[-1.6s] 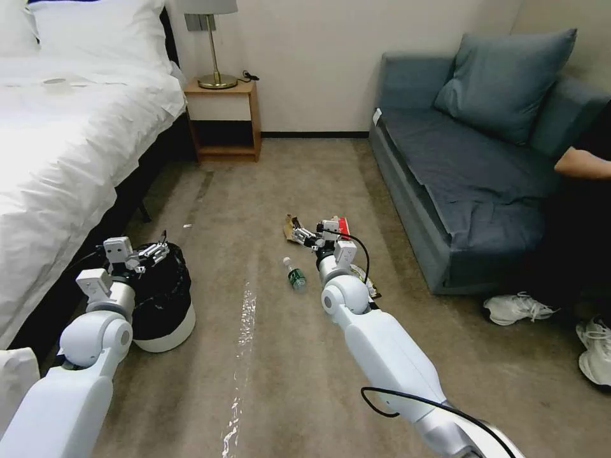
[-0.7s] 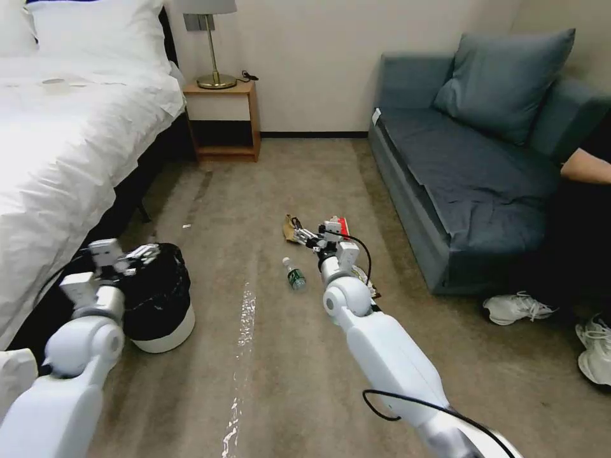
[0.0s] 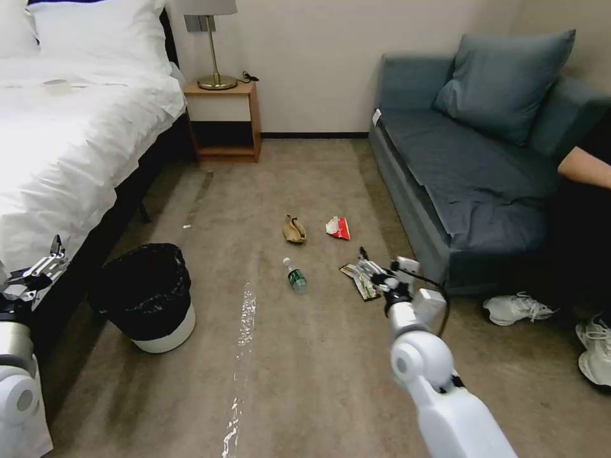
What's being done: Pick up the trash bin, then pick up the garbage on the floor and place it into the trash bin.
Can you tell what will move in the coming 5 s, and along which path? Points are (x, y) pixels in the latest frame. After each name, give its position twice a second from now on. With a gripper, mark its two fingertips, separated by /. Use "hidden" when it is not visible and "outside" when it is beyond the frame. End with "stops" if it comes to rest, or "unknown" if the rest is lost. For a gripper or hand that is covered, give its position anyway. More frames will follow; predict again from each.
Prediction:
robot's left gripper: outside/(59, 240) (9, 259)/(69, 248) (8, 258)/(68, 248) (15, 273)/(70, 264) (45, 269)/(92, 256) (51, 258)/(96, 248) (67, 276)/(109, 267) (70, 274)/(110, 267) (91, 281)/(128, 274) (85, 286)/(122, 279) (101, 282)/(119, 278)
robot's right gripper: (394, 257)/(359, 248) (434, 277)/(395, 268) (428, 283)/(390, 275) (429, 283)/(391, 274) (431, 272)/(395, 263) (409, 264)/(374, 257) (406, 273)/(370, 266) (399, 275)/(363, 268) (394, 278)/(358, 271) stops

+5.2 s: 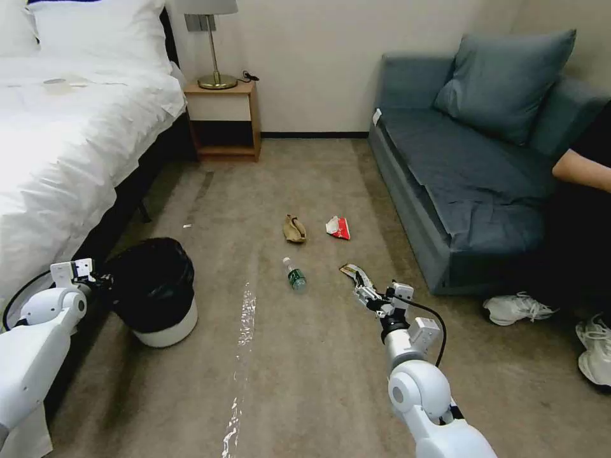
white trash bin with black liner: (152, 290) (154, 282) (154, 265) (152, 239) (149, 230) (148, 229) stops
robot's left gripper: (103, 280)/(114, 277) (110, 272)/(113, 271) (116, 243)/(118, 243) (111, 210)/(113, 210) (107, 199)/(109, 199) (105, 198)/(107, 198) stops
robot's right gripper: (393, 281)/(358, 273) (396, 287)/(361, 278) (403, 287)/(367, 279) (399, 285)/(365, 278) (401, 287)/(366, 285) (401, 289)/(367, 288) (405, 285)/(370, 284) (405, 286)/(371, 286) stops

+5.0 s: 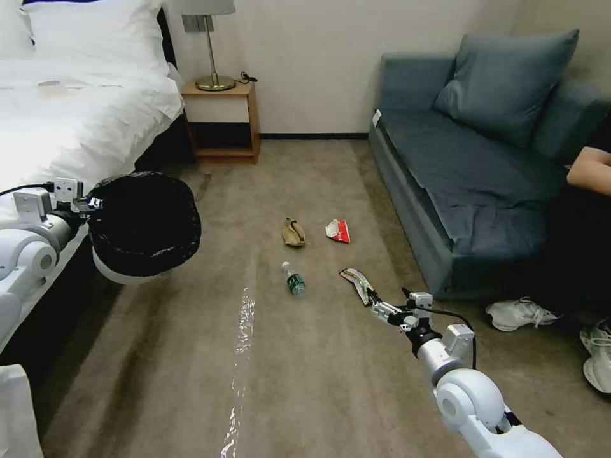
white trash bin with black liner: (144, 227) (143, 227) (143, 228) (144, 229) (146, 230) (145, 231) (147, 232) (148, 233) (148, 233) (148, 240) (154, 255)
yellow and silver snack wrapper: (361, 286) (364, 291) (365, 297) (366, 305) (368, 315) (371, 326) (375, 339) (378, 355) (381, 368) stops
clear plastic bottle with green label: (294, 281) (296, 284) (295, 291) (295, 298) (295, 309) (295, 319) (296, 332) (296, 347) (296, 361) stops
robot's left gripper: (101, 195)/(104, 195) (101, 194)/(103, 195) (98, 193)/(101, 194) (101, 196)/(103, 196) (102, 198)/(104, 199) (101, 199)/(104, 199) (105, 200)/(108, 201) (106, 201)/(108, 201) (106, 201)/(108, 201) (107, 209)/(109, 209) (112, 224)/(115, 224)
robot's right gripper: (403, 289)/(368, 290) (402, 289)/(368, 290) (402, 291)/(367, 292) (401, 294)/(367, 294) (397, 294)/(363, 295) (395, 295)/(361, 296) (397, 298)/(362, 299) (397, 300)/(363, 301) (395, 300)/(361, 302) (395, 307)/(361, 310) (407, 341)/(374, 346)

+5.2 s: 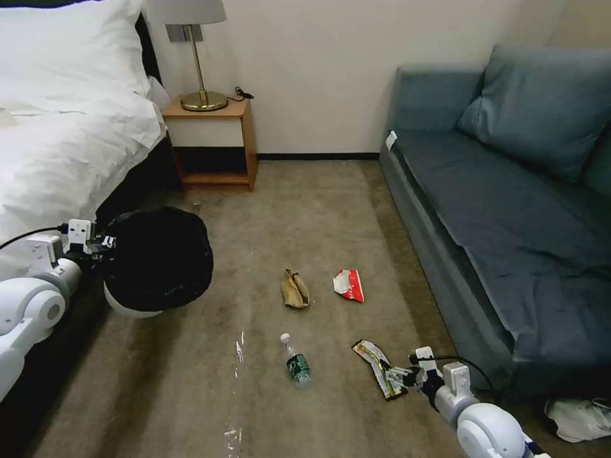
white trash bin with black liner: (157, 260) (159, 267) (162, 270) (163, 272) (167, 271) (172, 268) (177, 266) (187, 265) (200, 264) (203, 263) (206, 266)
yellow and silver snack wrapper: (381, 368) (381, 368) (381, 368) (381, 368) (382, 367) (383, 364) (385, 362) (377, 328) (334, 288) (260, 255) (211, 248)
robot's left gripper: (116, 231)/(118, 232) (114, 239)/(116, 239) (122, 243)/(124, 243) (123, 244)/(126, 244) (125, 244)/(127, 244) (128, 240)/(130, 240) (138, 239)/(140, 239) (147, 237)/(149, 238) (165, 238)/(167, 238) (169, 239)/(170, 240) (171, 240)/(173, 240)
robot's right gripper: (414, 353)/(380, 360) (400, 366)/(369, 375) (394, 356)/(365, 365) (386, 354)/(358, 361) (387, 355)/(362, 360) (379, 356)/(369, 359) (377, 356)/(377, 356) (371, 322)/(371, 322) (338, 271)/(338, 271) (268, 243)/(268, 243) (198, 244)/(198, 244)

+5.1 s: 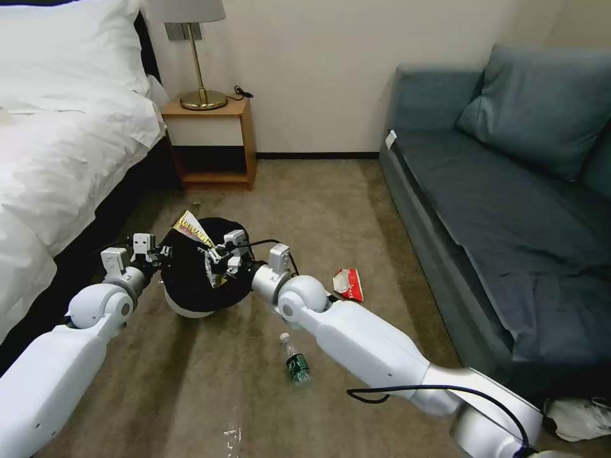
yellow and silver snack wrapper: (202, 248) (205, 245) (209, 256) (214, 264) (225, 290) (221, 289) (220, 290) (221, 289) (222, 289) stops
robot's right gripper: (194, 243)/(194, 243) (200, 237)/(194, 239) (212, 236)/(190, 246) (220, 233)/(190, 249) (221, 207)/(190, 222) (268, 235)/(237, 246) (310, 286)/(280, 297) (328, 324)/(299, 336) (307, 343)/(279, 357) (307, 356)/(280, 370) (308, 361)/(284, 374)

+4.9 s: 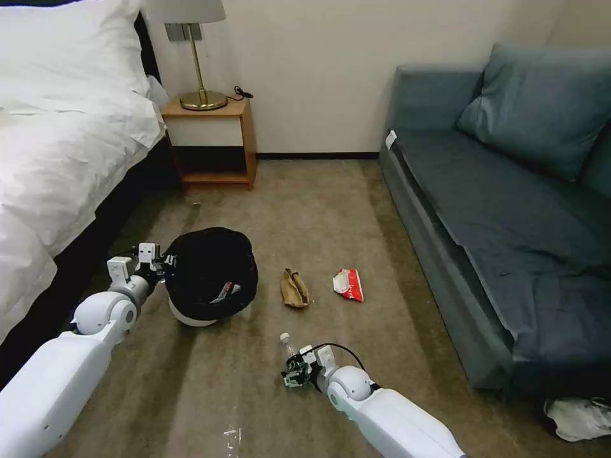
white trash bin with black liner: (211, 277) (210, 276) (211, 277) (217, 276) (226, 275) (230, 276) (228, 277) (228, 276) (223, 273) (221, 271) (214, 269)
yellow and silver snack wrapper: (225, 293) (224, 293) (224, 294) (230, 294) (240, 293) (243, 293) (241, 294) (241, 293) (238, 290) (236, 288) (229, 287)
clear plastic bottle with green label: (296, 361) (296, 360) (302, 356) (314, 306) (297, 264) (244, 248) (230, 257) (227, 284) (220, 285) (218, 284) (209, 281)
robot's left gripper: (177, 251)/(178, 251) (176, 251)/(178, 251) (177, 252)/(178, 252) (181, 251)/(183, 251) (192, 250)/(194, 250) (198, 250)/(199, 251) (196, 252)/(197, 252) (197, 252)/(198, 252) (190, 249)/(192, 249) (187, 247)/(189, 247) (179, 246)/(181, 246)
robot's right gripper: (309, 360)/(282, 374) (303, 362)/(290, 369) (303, 361)/(297, 364) (321, 307)/(315, 310) (307, 270)/(301, 274) (240, 249)/(233, 253) (235, 259)/(228, 263) (243, 265)/(218, 277) (254, 246)/(220, 257) (293, 249)/(260, 253) (326, 261)/(295, 261)

